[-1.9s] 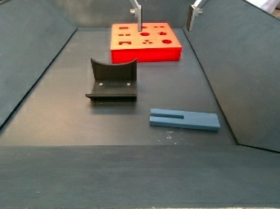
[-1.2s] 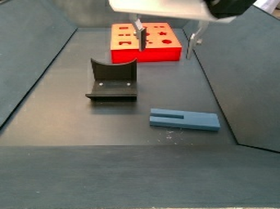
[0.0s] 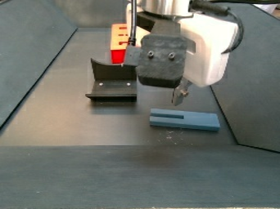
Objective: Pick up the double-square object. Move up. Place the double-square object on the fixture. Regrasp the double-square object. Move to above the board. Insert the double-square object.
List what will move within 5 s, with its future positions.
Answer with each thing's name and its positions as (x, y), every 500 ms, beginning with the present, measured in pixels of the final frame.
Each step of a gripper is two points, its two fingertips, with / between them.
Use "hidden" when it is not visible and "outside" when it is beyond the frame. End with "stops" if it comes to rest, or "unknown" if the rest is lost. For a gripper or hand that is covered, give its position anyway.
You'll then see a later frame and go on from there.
blue double-square peg: (185, 120) (185, 120) (185, 120) (185, 120) (185, 120) (185, 119) (185, 119) (182, 116) (180, 112) (184, 97) (189, 80)
gripper: (149, 80)/(175, 101) (158, 87)/(182, 111) (164, 92)/(175, 118) (162, 93)/(162, 119) (160, 102)/(157, 127) (162, 104)/(160, 129) (162, 110)/(161, 122) (158, 107)/(157, 118) (157, 103)/(156, 114) (160, 89)/(158, 100) (161, 71)/(159, 82)

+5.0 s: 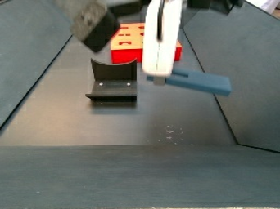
blue double-square peg: (189, 80) (196, 58) (174, 43) (152, 32) (134, 27) (122, 18) (114, 9) (111, 7) (113, 17) (116, 45) (115, 64)
gripper: (161, 71)/(159, 82) (164, 49)/(162, 60) (150, 36)/(151, 45) (128, 32)/(134, 38) (112, 31)/(121, 36) (98, 27)/(112, 31) (99, 26)/(117, 30) (102, 26)/(120, 27) (105, 36)/(122, 35) (107, 62)/(123, 61) (107, 83)/(121, 83)

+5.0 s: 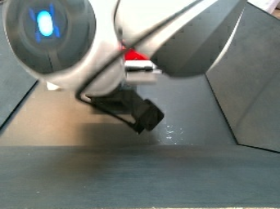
gripper: (107, 83)/(121, 83) (97, 83)/(128, 83) (92, 63)/(127, 63) (88, 40)/(124, 39) (86, 0)/outside outside outside outside outside outside (94, 12)/(130, 9)

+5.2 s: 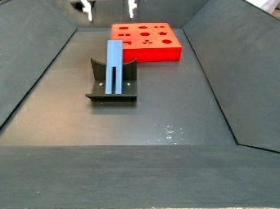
blue double-square peg: (114, 67) (113, 63) (111, 58) (107, 47) (101, 26) (95, 4) (119, 0) hidden hidden hidden hidden
gripper: (95, 22)/(130, 20) (98, 46)/(129, 45) (108, 59)/(121, 58) (101, 38)/(115, 38) (93, 5)/(110, 7) outside outside outside outside outside outside

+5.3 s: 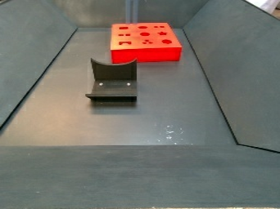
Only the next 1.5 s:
blue double-square peg: (132, 1) (122, 8) (125, 12) (126, 17)
gripper: outside outside (119, 2)/(130, 2) (120, 9)/(130, 9)

